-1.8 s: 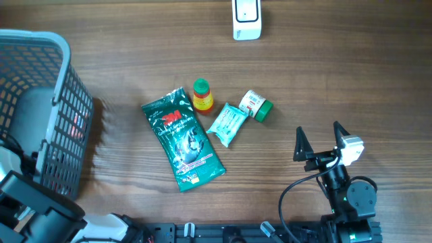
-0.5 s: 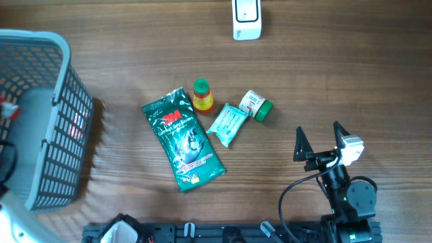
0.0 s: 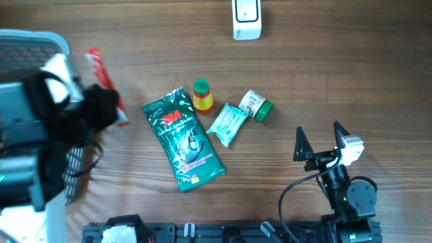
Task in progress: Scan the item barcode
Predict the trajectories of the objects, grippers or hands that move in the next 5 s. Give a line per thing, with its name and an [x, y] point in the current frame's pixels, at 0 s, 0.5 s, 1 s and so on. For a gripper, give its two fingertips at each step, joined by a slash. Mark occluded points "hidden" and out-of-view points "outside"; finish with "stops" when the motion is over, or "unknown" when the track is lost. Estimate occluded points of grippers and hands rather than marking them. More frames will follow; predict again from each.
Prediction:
red stick sachet: [107, 86] [172, 113] [220, 121] [249, 133] [246, 152] stops
robot's left gripper: [118, 96]/[118, 96] [176, 120]/[176, 120] [235, 124]/[236, 124] [242, 134]/[257, 137] [237, 126]/[260, 131] [217, 99]/[253, 106] [120, 50]/[166, 41] [15, 116]/[32, 74] [48, 126]/[58, 90] [62, 137]/[71, 104] [70, 138]/[78, 107]

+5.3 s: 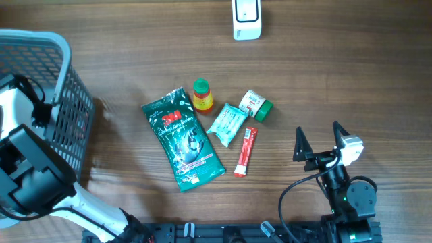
small red and white packet: [79, 125] [45, 123] hidden hidden hidden hidden hidden [282, 101] stops
light teal wipes packet: [227, 124] [227, 124] [227, 124] [227, 124] [227, 125] [224, 127] [221, 129] stops
robot's left gripper: [82, 138]/[88, 114] [49, 131]/[53, 109] [56, 89]/[68, 67] [179, 74]/[199, 65] [273, 72]/[291, 70] [271, 90]/[297, 93] [266, 21]/[305, 30] outside outside [18, 64]/[78, 49] [24, 135]/[70, 121]

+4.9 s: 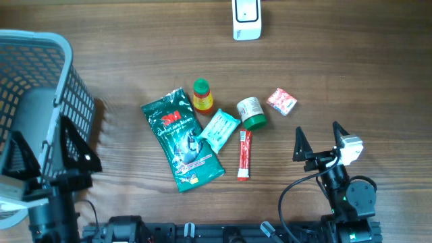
robot's left gripper: [17, 130]/[64, 116] [32, 179]/[80, 175] [4, 197]/[55, 197] outside/[27, 200] [41, 174]/[79, 154] [68, 173]/[101, 152] [77, 185]/[110, 164] stops
robot's right gripper: [299, 128]/[333, 123] [299, 128]/[333, 123] [299, 128]/[332, 123] [299, 128]/[332, 123] [299, 128]/[332, 123] [299, 128]/[332, 123] [299, 128]/[333, 123] [296, 128]/[329, 118] [294, 104]/[328, 100] [278, 103]/[305, 113] [295, 109]/[324, 128]

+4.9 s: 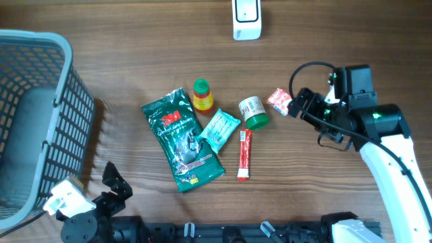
small red and white packet: [282, 101] [282, 101] hidden [279, 105] [279, 107] [278, 114] [276, 136] [271, 158] [271, 158] [270, 155] [270, 149]
robot's right gripper: [291, 106]/[320, 124] [271, 100]/[302, 109] [250, 99]/[274, 116] [276, 91]/[297, 107] [285, 98]/[292, 105] [292, 104]/[293, 105] [282, 138]/[283, 139] [278, 156]/[279, 158] [278, 155]/[278, 157] [277, 153]/[278, 155] [277, 147]/[278, 148]

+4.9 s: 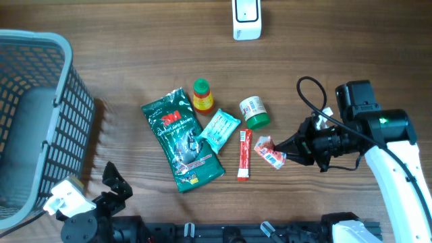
small red and white packet: [269, 153] [272, 136] [283, 93] [264, 30] [254, 6] [255, 1] [267, 1] hidden hidden hidden hidden
robot's right gripper: [277, 150]/[278, 151] [281, 132]/[282, 133] [293, 88]/[294, 89] [273, 25]/[275, 26] outside outside outside outside outside outside [409, 2]/outside

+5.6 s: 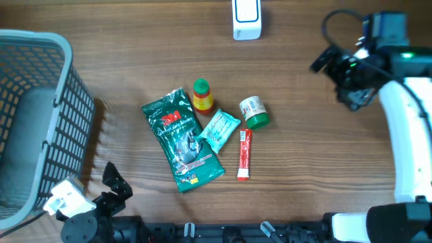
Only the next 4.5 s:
robot's right gripper: [309, 70]/[335, 96] [271, 105]/[300, 123] [236, 116]/[262, 124] [199, 133]/[229, 129] [209, 138]/[230, 124] [210, 144]/[223, 132] [207, 146]/[227, 128] [202, 150]/[222, 131] [220, 129]/[221, 128] [217, 129]/[218, 128]

